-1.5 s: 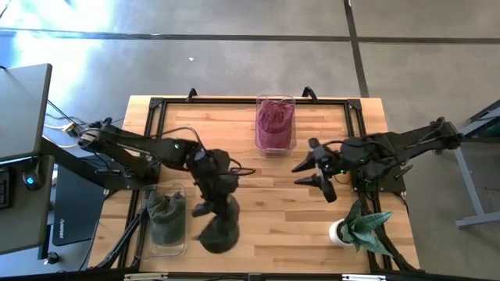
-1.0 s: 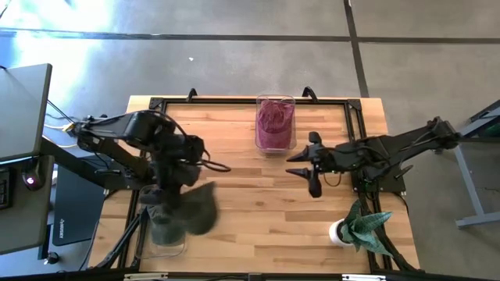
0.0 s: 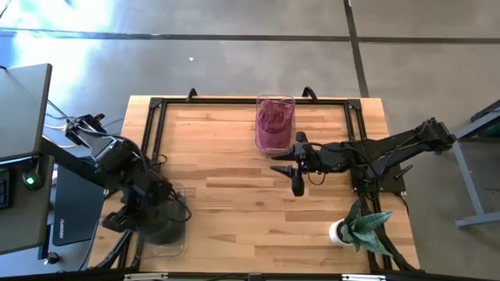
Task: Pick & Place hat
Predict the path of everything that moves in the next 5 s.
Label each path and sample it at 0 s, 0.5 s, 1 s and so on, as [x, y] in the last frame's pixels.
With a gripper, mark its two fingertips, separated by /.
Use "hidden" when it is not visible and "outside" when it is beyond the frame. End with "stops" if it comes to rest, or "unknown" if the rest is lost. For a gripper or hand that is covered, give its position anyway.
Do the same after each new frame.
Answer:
robot's left gripper: [138, 226]/[138, 227] [129, 231]/[129, 231] [138, 234]/[137, 234] [148, 222]/[148, 222] [151, 206]/[151, 211] [151, 217]/[151, 224] [187, 229]/[187, 232] [177, 219]/[177, 219] [185, 208]/[185, 208] [179, 217]/[179, 218] [132, 237]/[132, 237]

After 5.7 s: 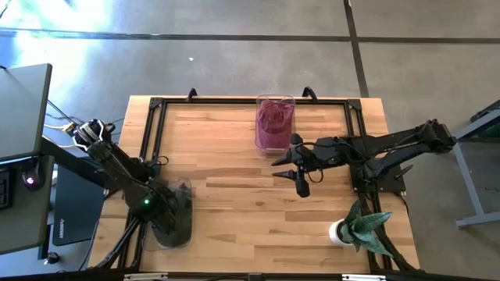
dark green cap: [170, 218] [174, 211] [175, 209] [178, 209] [179, 210] [180, 212] [181, 213] [181, 213] [181, 212] [177, 211] [174, 210]
clear plastic bin: [168, 215] [172, 206] [173, 205] [175, 205] [176, 206] [177, 208] [177, 209] [177, 209] [177, 209] [173, 207] [170, 207]
dark green cap: [171, 212] [175, 205] [176, 204] [178, 204] [180, 206] [181, 207] [181, 208] hidden hidden hidden [173, 206]
robot's left gripper: [151, 204]/[151, 204] [162, 189]/[162, 189] [150, 193]/[150, 193] [163, 191]/[163, 191] [164, 193]/[164, 193] [178, 201]/[178, 201] [197, 195]/[197, 195] [194, 192]/[194, 192] [189, 198]/[189, 198] [181, 204]/[181, 204] [174, 207]/[174, 207]
robot's right gripper: [273, 174]/[272, 166] [269, 168]/[269, 160] [268, 163]/[268, 155] [268, 163]/[268, 155] [268, 163]/[268, 154] [268, 162]/[268, 154] [269, 167]/[268, 159] stops

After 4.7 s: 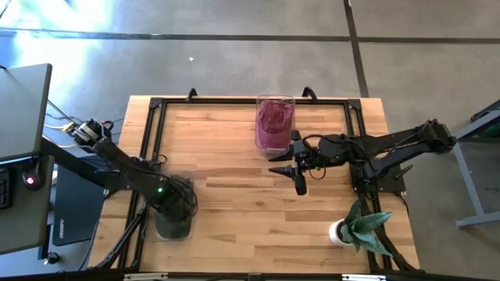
robot's left gripper: [175, 203]/[175, 203] [185, 195]/[185, 195] [199, 220]/[199, 220] [191, 229]/[191, 229] [234, 181]/[234, 181] [245, 156]/[245, 156] [221, 143]/[221, 143] [196, 138]/[196, 138] [181, 136]/[181, 136] [173, 134]/[173, 134] [174, 133]/[174, 133]
robot's right gripper: [269, 169]/[269, 161] [269, 167]/[269, 159] [276, 162]/[275, 154] [287, 155]/[287, 146] [332, 148]/[332, 147] [322, 155]/[322, 155] [312, 149]/[312, 149] [310, 142]/[310, 142] [310, 144]/[310, 144] [311, 143]/[311, 143] [308, 156]/[308, 156]

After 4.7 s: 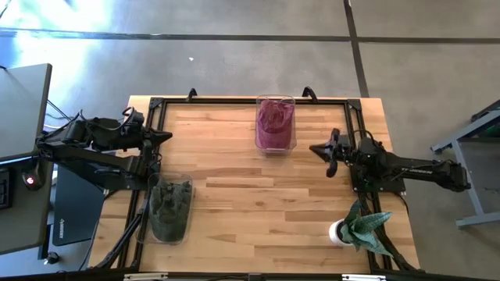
robot's left gripper: [173, 134]/[173, 134] [173, 132]/[173, 132] [173, 132]/[173, 132] [182, 139]/[182, 139] [189, 147]/[189, 147] [194, 166]/[194, 166] [197, 173]/[197, 173] [199, 175]/[199, 175] [199, 172]/[199, 172] [199, 163]/[199, 163] [199, 163]/[199, 163]
robot's right gripper: [309, 146]/[309, 146] [309, 158]/[309, 158] [311, 167]/[311, 166] stops

